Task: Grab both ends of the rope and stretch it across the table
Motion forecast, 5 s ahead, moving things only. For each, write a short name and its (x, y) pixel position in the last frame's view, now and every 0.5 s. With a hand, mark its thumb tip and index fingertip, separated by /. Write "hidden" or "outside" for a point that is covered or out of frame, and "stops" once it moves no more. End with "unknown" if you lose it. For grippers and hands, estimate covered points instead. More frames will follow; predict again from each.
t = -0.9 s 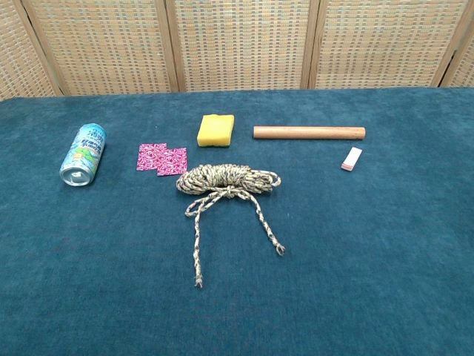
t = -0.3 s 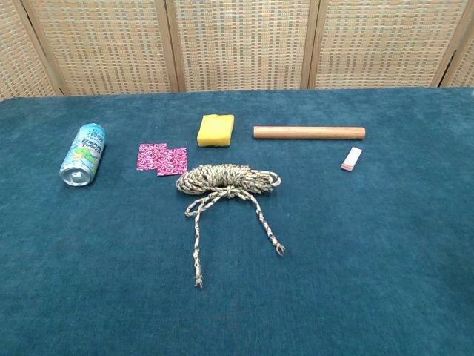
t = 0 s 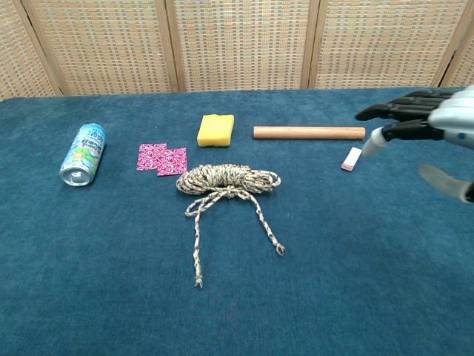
right robot hand: (421, 170)/(366, 154) (309, 213)/(276, 217) (284, 243)/(260, 247) (308, 233)/(288, 239) (330, 227)/(307, 215) (324, 227)/(309, 207) (309, 227)/(302, 211) (307, 228)/(303, 216) (306, 230)/(302, 222) (301, 220)/(299, 214) (295, 215)/(292, 210)

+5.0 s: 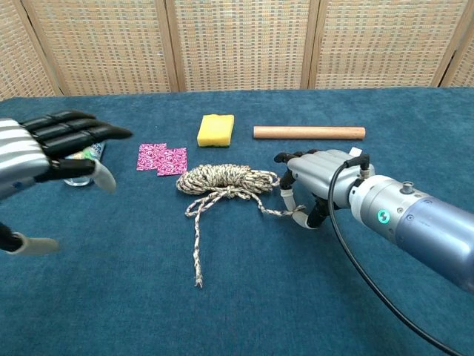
braided rope bundle: (228, 188) (228, 188) (228, 188) (228, 188) (228, 188) (228, 188) (228, 188) (227, 187) (225, 184) (221, 186) (215, 191)
left robot hand: (56, 245)/(112, 189) (130, 264)/(173, 234) (170, 272)/(198, 257) (183, 278)/(199, 268) (199, 283)/(212, 276) (202, 285)/(211, 281) (202, 285)/(208, 282) (168, 255)/(174, 251) (101, 216)/(107, 211) (28, 192)/(32, 186) (8, 193)/(11, 187)
right robot hand: (295, 215)/(292, 210) (295, 218)/(291, 213) (293, 217)/(290, 211) (293, 220)/(289, 214) (293, 219)/(290, 214) (295, 218)/(292, 213) (297, 216)/(293, 211) (299, 210)/(296, 204) (318, 192)/(314, 187) (365, 169)/(361, 163) (398, 168)/(393, 163)

